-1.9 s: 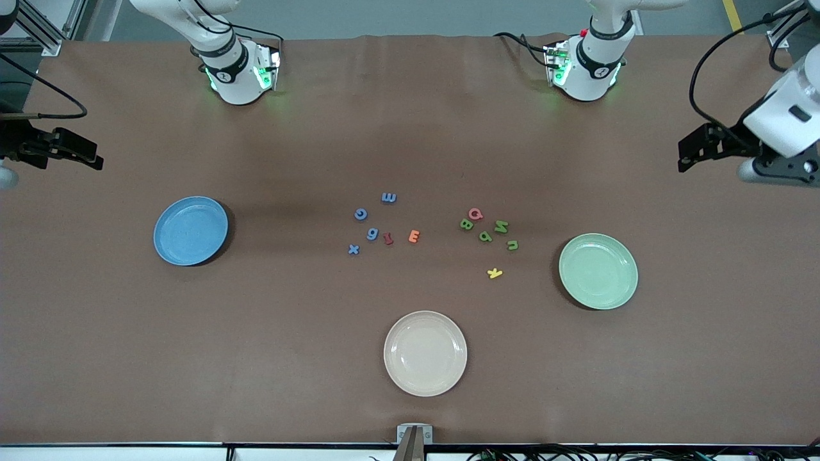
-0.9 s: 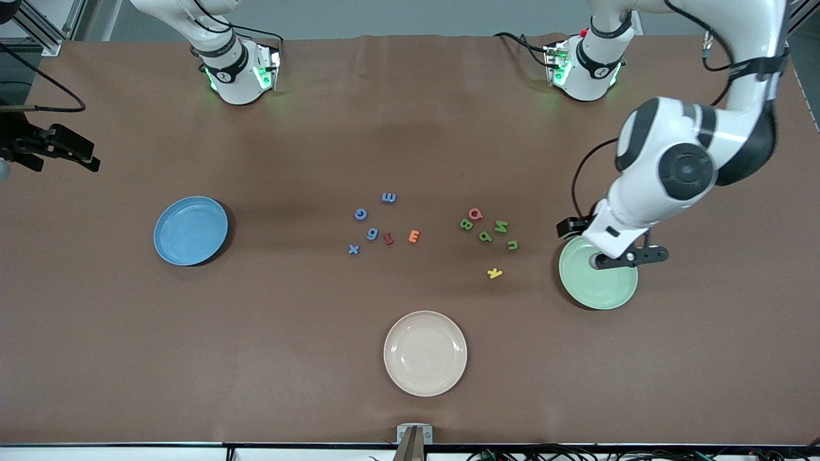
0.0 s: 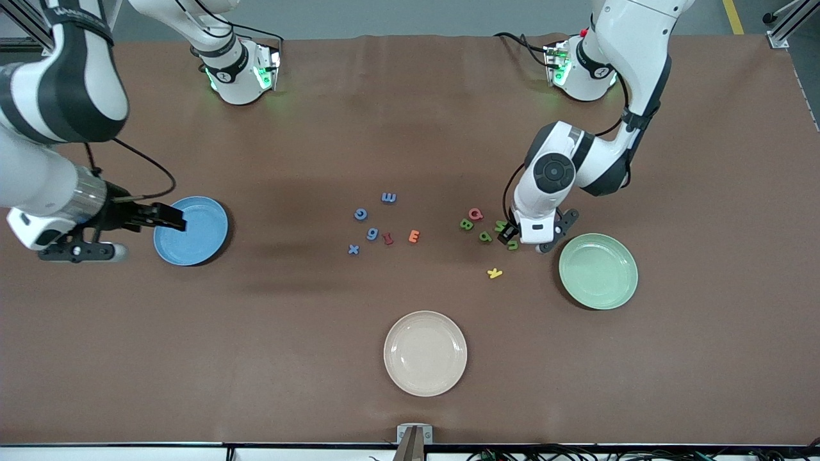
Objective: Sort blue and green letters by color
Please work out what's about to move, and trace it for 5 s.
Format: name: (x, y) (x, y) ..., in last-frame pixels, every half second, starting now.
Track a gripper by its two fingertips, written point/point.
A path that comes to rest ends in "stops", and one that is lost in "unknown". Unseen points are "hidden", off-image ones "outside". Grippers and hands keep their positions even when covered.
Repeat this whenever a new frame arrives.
green letter N: (501, 227) hidden hidden hidden hidden hidden (602, 266) hidden (602, 266) stops
robot's left gripper: (506, 237)/(523, 218) (502, 236)/(512, 215) (498, 236)/(505, 216) (499, 235)/(503, 225) (538, 242)/(543, 232) (587, 261)/(594, 252) (604, 274)/(620, 259) (559, 266)/(586, 248) (513, 247)/(537, 236) (503, 248)/(522, 241) (518, 252)/(527, 249)
robot's right gripper: (139, 227)/(181, 226) (238, 240)/(275, 245) (302, 248)/(336, 252) (325, 250)/(356, 253) (332, 251)/(361, 254) (335, 249)/(361, 251) (338, 249)/(361, 251) (347, 251)/(358, 252) (335, 255)/(345, 256) (264, 268)/(274, 268) (175, 264)/(185, 262)

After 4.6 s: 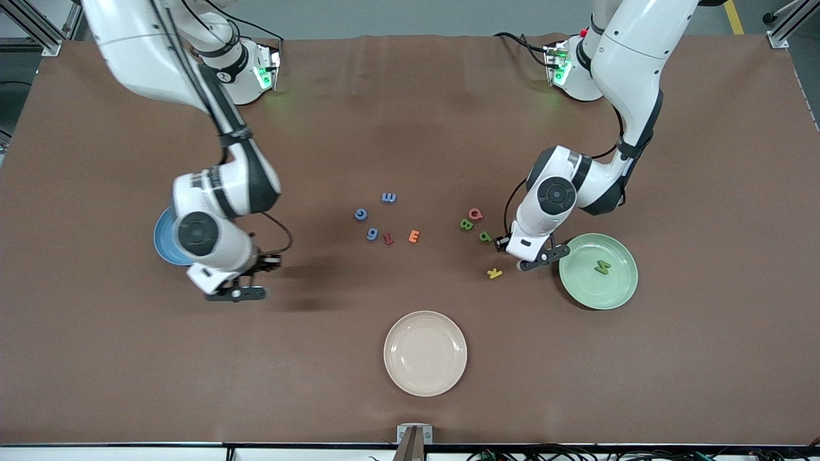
robot's left gripper: (504, 248)/(521, 241) (522, 254)/(531, 250) (591, 265)/(600, 262) (599, 266)/(608, 263) (599, 268)/(609, 264) (591, 276)/(620, 265) (529, 263)/(559, 250) (482, 250)/(507, 234) (474, 247)/(497, 231) (474, 244)/(494, 229) (478, 242)/(488, 234)
robot's right gripper: (254, 269)/(264, 268) (172, 263)/(182, 261) (184, 245)/(194, 243) (180, 243)/(203, 236) (219, 233)/(254, 230) (297, 211)/(331, 214) (336, 209)/(367, 215) (347, 209)/(375, 216) (350, 211)/(372, 217) (355, 214)/(366, 217) (341, 221)/(353, 224)

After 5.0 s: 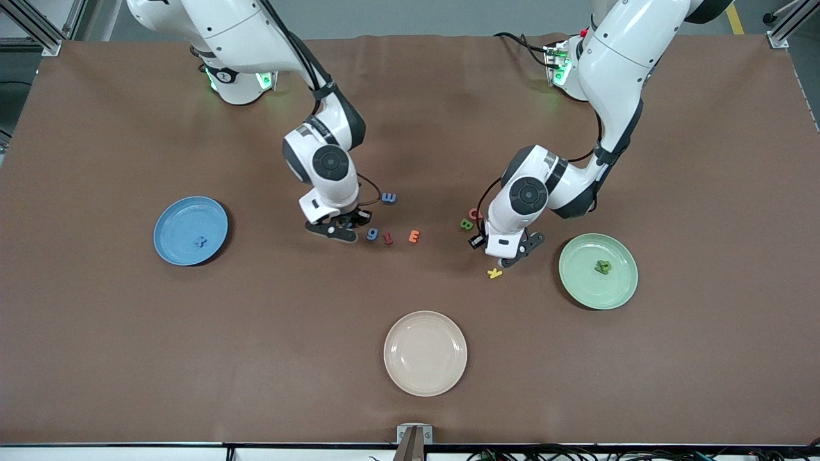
robot's left gripper: (478, 242)/(489, 234) (487, 248)/(494, 242) (545, 259)/(554, 253) (603, 268)/(612, 264) (614, 268)/(623, 264) (606, 269)/(615, 266) (602, 269)/(612, 265) (595, 274)/(626, 263) (541, 267)/(573, 254) (481, 247)/(505, 235) (469, 243)/(487, 229)
robot's right gripper: (342, 221)/(354, 224) (271, 230)/(284, 231) (196, 220)/(210, 218) (179, 212)/(192, 210) (167, 211)/(195, 208) (168, 211)/(202, 208) (223, 207)/(257, 208) (307, 196)/(340, 203) (357, 198)/(388, 204) (374, 188)/(404, 192) (374, 192)/(404, 196)

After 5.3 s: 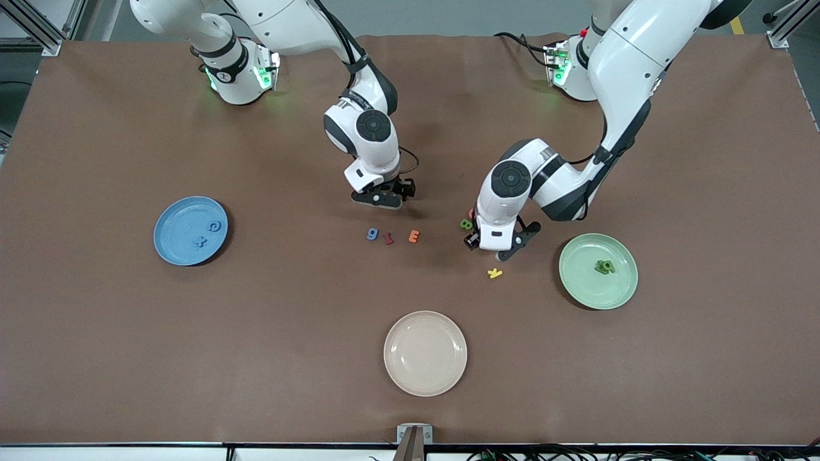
robot's left gripper: (474, 244)/(491, 230) (472, 242)/(487, 227) (463, 237)/(478, 223) (459, 234)/(472, 220) (462, 232)/(468, 226) (503, 251)/(510, 245) (552, 269)/(559, 263) (597, 269)/(605, 264) (607, 265)/(616, 260) stops
robot's right gripper: (374, 193)/(404, 198) (381, 196)/(402, 199) (384, 199)/(399, 201) (359, 210)/(372, 212) (273, 218)/(289, 218) (186, 219)/(201, 217) (156, 223)/(171, 220) (163, 226)/(180, 223) (150, 228)/(184, 222) stops

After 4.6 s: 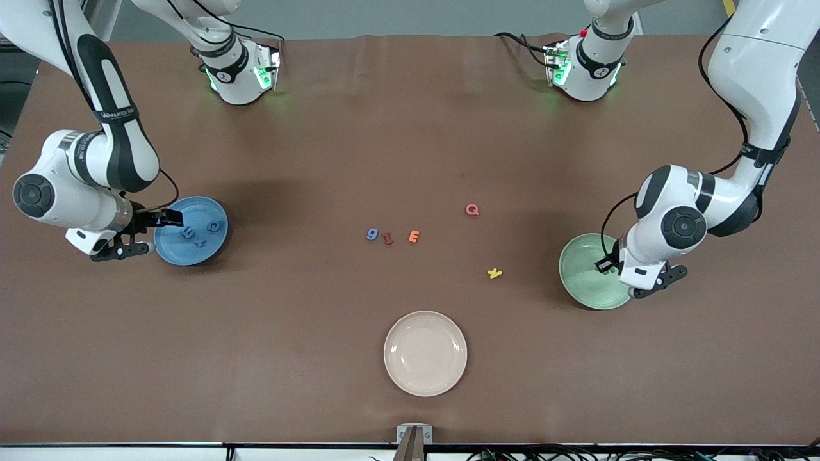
robot's left gripper: (606, 264)/(614, 259) (603, 266)/(611, 262) (603, 267)/(612, 262) (603, 268)/(617, 261) (603, 278)/(632, 262) (606, 290)/(639, 273) (629, 287)/(667, 269) (653, 259)/(699, 240) (700, 223)/(751, 210) (707, 182)/(755, 171) (695, 180)/(744, 172)
robot's right gripper: (146, 229)/(180, 223) (146, 229)/(180, 223) (151, 231)/(185, 225) (186, 231)/(222, 230) (251, 225)/(287, 230) (317, 226)/(350, 231) (346, 228)/(371, 232) (361, 229)/(385, 234) (360, 228)/(384, 233) (359, 227)/(382, 232) (357, 229)/(377, 233)

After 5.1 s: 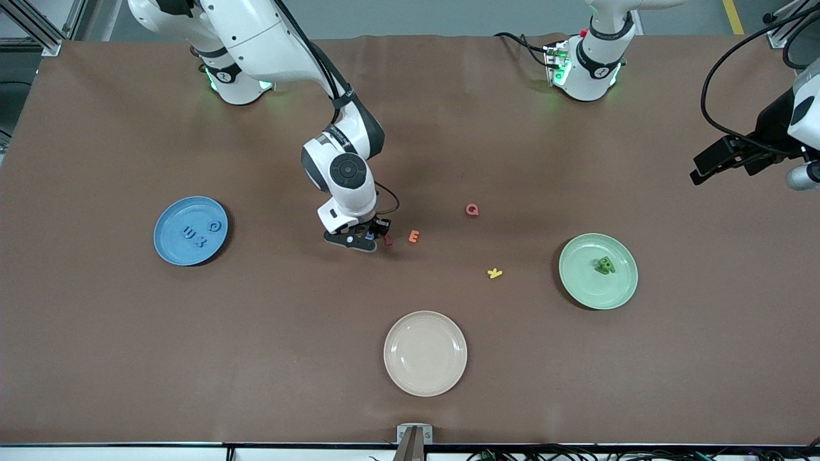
blue lowercase letter g: (369, 236) hidden hidden hidden hidden hidden hidden (196, 225) stops
robot's left gripper: (695, 181)/(744, 172) (690, 181)/(740, 173) (691, 178)/(742, 170) (692, 178)/(742, 170) (692, 178)/(742, 170) (691, 174)/(743, 168) (686, 174)/(737, 168) (678, 179)/(729, 173) (675, 178)/(725, 173) (673, 171)/(725, 166) (675, 169)/(727, 164)
robot's right gripper: (356, 230)/(376, 234) (358, 234)/(372, 237) (360, 234)/(369, 236) (319, 241)/(329, 242) (216, 245)/(227, 244) (175, 231)/(186, 230) (182, 220)/(194, 219) (169, 221)/(202, 215) (114, 221)/(154, 216) (65, 210)/(113, 210) (59, 211)/(108, 212)

